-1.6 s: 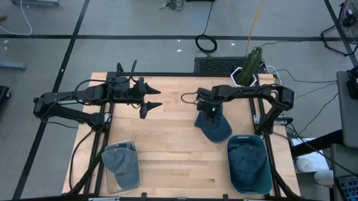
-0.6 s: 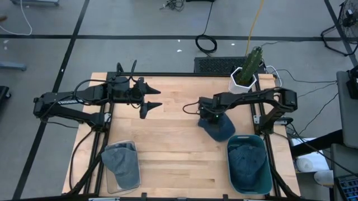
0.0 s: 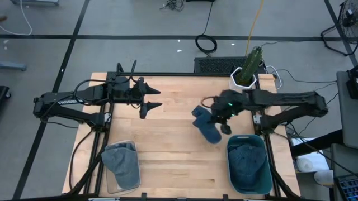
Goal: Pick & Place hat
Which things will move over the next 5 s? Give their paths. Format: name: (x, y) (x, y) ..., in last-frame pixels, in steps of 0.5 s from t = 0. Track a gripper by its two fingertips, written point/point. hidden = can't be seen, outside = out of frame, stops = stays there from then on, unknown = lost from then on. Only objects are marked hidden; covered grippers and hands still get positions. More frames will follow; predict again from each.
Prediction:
navy blue baseball cap: (211, 123) (226, 136) (240, 149) (255, 162) (253, 165) (240, 165) (246, 167) (248, 167) (246, 166) stops
robot's right gripper: (206, 122)/(206, 122) (216, 135)/(216, 135) (243, 156)/(243, 156) (250, 164)/(250, 164) (244, 163)/(244, 163) (232, 160)/(232, 160) (241, 160)/(241, 160) (246, 165)/(246, 165) (243, 165)/(249, 161) (234, 168)/(234, 160) (220, 185)/(220, 185)

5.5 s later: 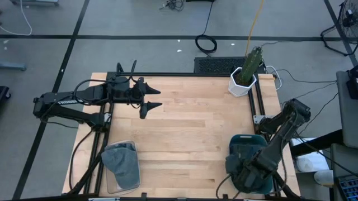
navy blue baseball cap: (245, 166) (248, 164) (248, 163) (248, 163) (247, 163) (246, 161) (246, 161) (245, 160) stops
robot's right gripper: (231, 170)/(231, 170) (247, 157)/(247, 157) (250, 153)/(250, 153) (250, 173)/(250, 173) (253, 172)/(253, 172) (253, 175)/(253, 175) (245, 165)/(245, 165) (244, 171)/(244, 171) (239, 172)/(239, 172) (223, 133)/(223, 133) (220, 119)/(220, 119)

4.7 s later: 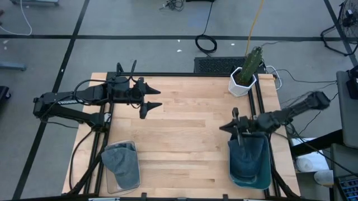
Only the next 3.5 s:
robot's left gripper: (161, 92)/(162, 103) (161, 92)/(162, 103) (161, 91)/(163, 103) (150, 98)/(152, 107) (144, 109)/(144, 119) (141, 106)/(141, 117) stops
robot's right gripper: (219, 130)/(219, 130) (221, 117)/(221, 117) stops

